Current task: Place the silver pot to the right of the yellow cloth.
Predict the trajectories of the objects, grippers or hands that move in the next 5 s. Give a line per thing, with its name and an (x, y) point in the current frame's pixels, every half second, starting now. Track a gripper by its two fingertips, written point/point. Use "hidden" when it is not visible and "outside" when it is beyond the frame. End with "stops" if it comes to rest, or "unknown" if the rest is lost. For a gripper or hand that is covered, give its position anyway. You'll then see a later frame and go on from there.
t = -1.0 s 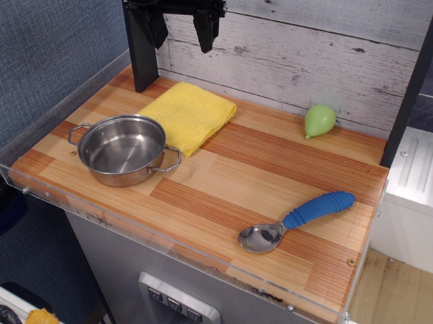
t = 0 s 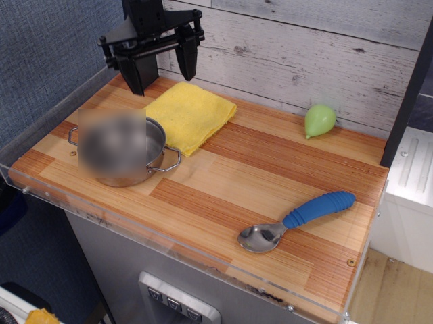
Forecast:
silver pot: (123, 150) (123, 150) (122, 150) (119, 152) (111, 159) (112, 153) (147, 118) (182, 84) (254, 72) (282, 108) (278, 136)
yellow cloth: (185, 117) (185, 117) (185, 117) (183, 118) (177, 123) (170, 127) stops
black robot gripper: (139, 95)/(189, 80) (138, 123)/(183, 107) (134, 145)/(175, 127) (134, 160)/(167, 144) (149, 155)/(160, 151) (148, 143)/(158, 139) (185, 112)/(194, 108) (221, 81)/(230, 76) (292, 65)/(302, 63) (321, 110)/(332, 108) (315, 140)/(327, 140)

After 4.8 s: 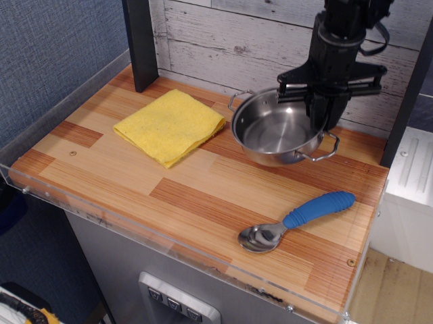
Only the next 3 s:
silver pot: (279, 127) (278, 151) (277, 159) stops
black robot gripper: (317, 130)/(329, 130) (313, 156)/(325, 155) (311, 168)/(323, 168) (299, 174)/(328, 170) (285, 158)/(326, 150) (272, 137)/(321, 126) (264, 125)/(318, 111)

